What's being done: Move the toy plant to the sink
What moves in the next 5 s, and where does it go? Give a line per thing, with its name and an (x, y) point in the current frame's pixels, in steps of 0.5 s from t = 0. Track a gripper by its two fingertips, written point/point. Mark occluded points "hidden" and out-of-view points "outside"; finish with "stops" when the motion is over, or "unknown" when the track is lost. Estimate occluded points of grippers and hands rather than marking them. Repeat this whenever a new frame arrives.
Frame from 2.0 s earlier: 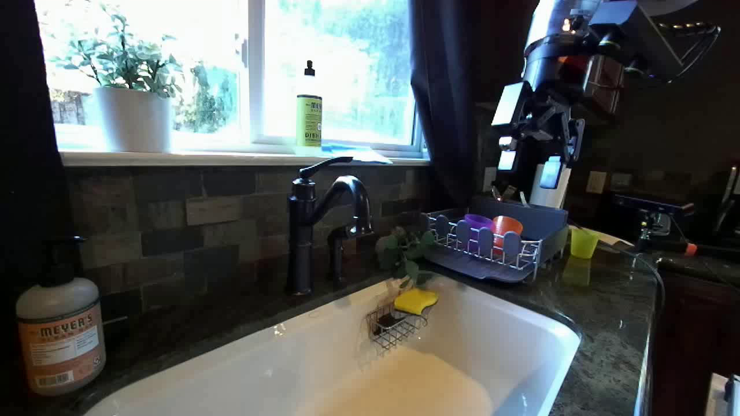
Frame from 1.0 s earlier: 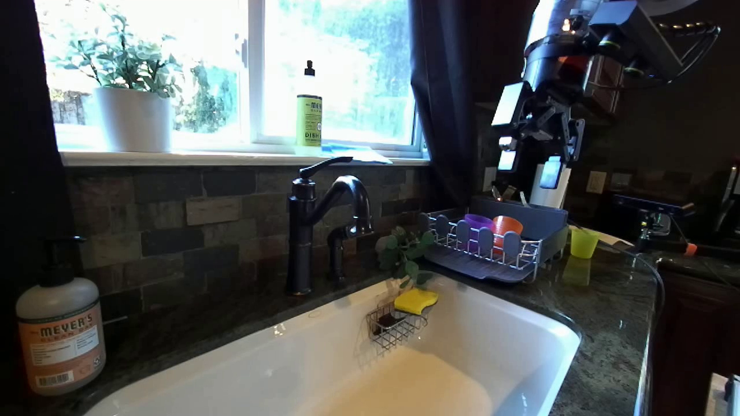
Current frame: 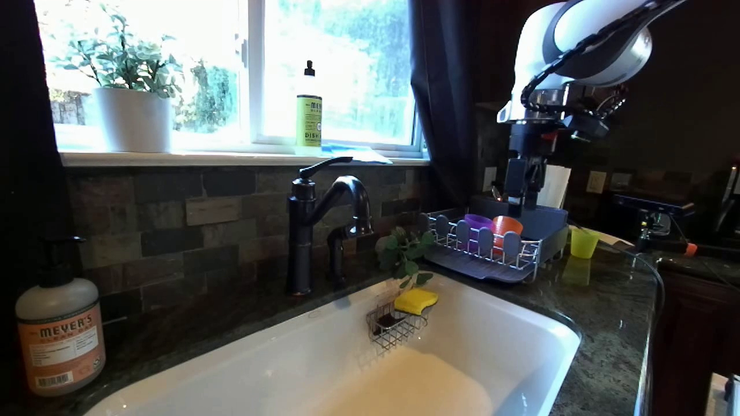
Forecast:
gripper: (529, 210)/(515, 218) (512, 210)/(504, 223) (482, 200)/(481, 215) (467, 219)/(482, 235) (438, 218)/(456, 238) (426, 214)/(441, 235) (415, 206)/(432, 232) (409, 207)/(429, 233) (407, 220)/(435, 242) (403, 212)/(432, 229) (391, 198)/(416, 220)

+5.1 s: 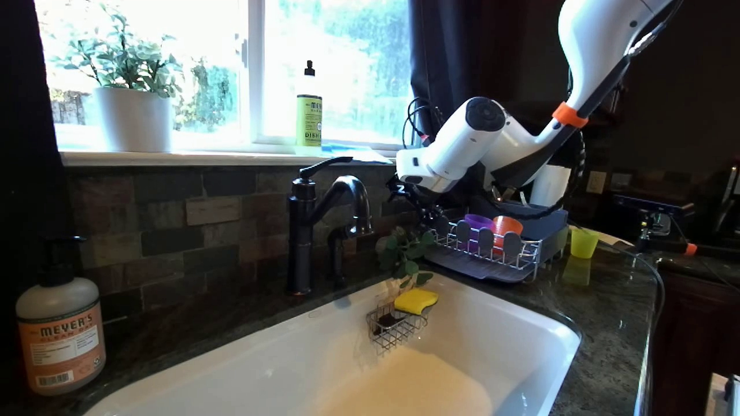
gripper: (390, 201)/(414, 224) (393, 214)/(413, 240) (391, 218)/(409, 245) (383, 218)/(402, 246) (391, 223)/(413, 249) (395, 224)/(417, 250) (400, 222)/(421, 248) (403, 213)/(425, 238) (405, 221)/(432, 241) (404, 212)/(431, 231) (404, 213)/(430, 231)

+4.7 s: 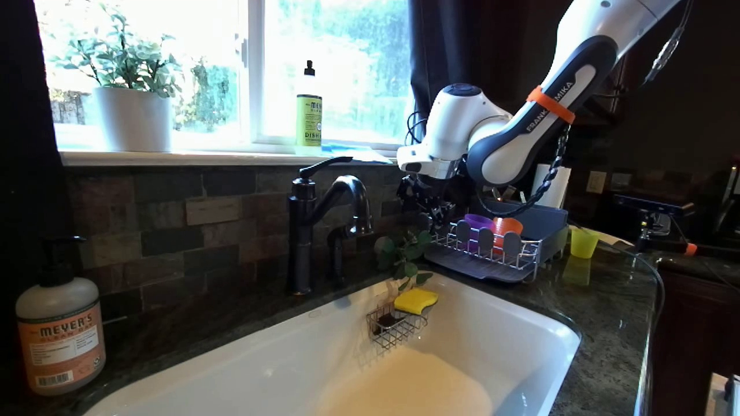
gripper: (404, 213)/(430, 231) (404, 213)/(430, 231) (404, 213)/(430, 231) (404, 213)/(430, 231) (404, 213)/(430, 231) (404, 213)/(430, 231) (398, 214)/(424, 232) (386, 218)/(410, 237) (382, 232)/(398, 244) (385, 232)/(392, 238) (378, 234)/(382, 238)

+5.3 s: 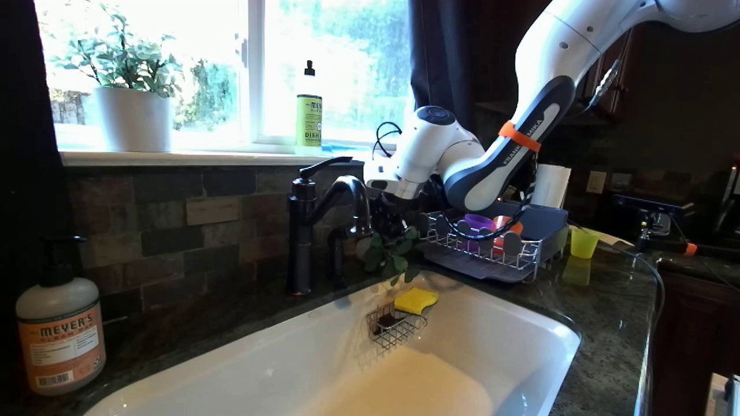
green toy plant in small white pot: (386, 251) (391, 261) (431, 260) (474, 259) (501, 267) (514, 283) (528, 298) (541, 306) (528, 303) (500, 318) (489, 339)
gripper: (373, 235)/(377, 239) (375, 244)/(380, 248) (401, 265)/(409, 267) (447, 255)/(455, 256) (471, 259)/(480, 259) (490, 285)/(499, 284) (492, 291)/(502, 290) (509, 312)/(517, 308) (497, 302)/(503, 296) (476, 317)/(482, 312) (444, 339)/(451, 336)

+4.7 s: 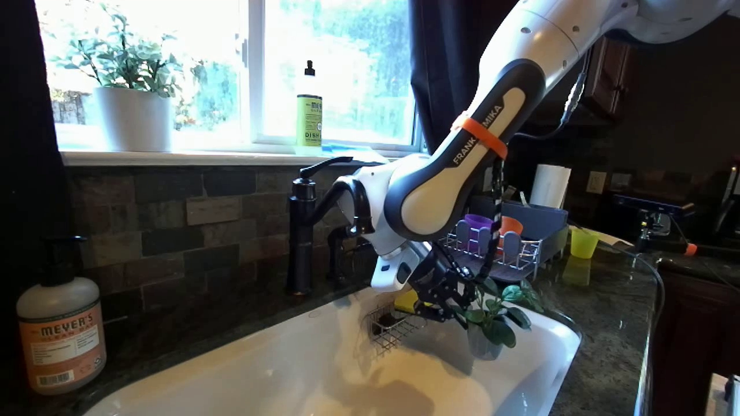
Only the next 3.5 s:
green toy plant in small white pot: (490, 322) (488, 347) (486, 371) (517, 365) (501, 347) (485, 353) (476, 379) (474, 382)
gripper: (465, 323)/(472, 318) (438, 348)/(445, 344) (458, 372)/(465, 367) (491, 365)/(497, 358) (478, 350)/(482, 344) (462, 358)/(467, 352) (450, 368)/(467, 350) (428, 355)/(460, 329)

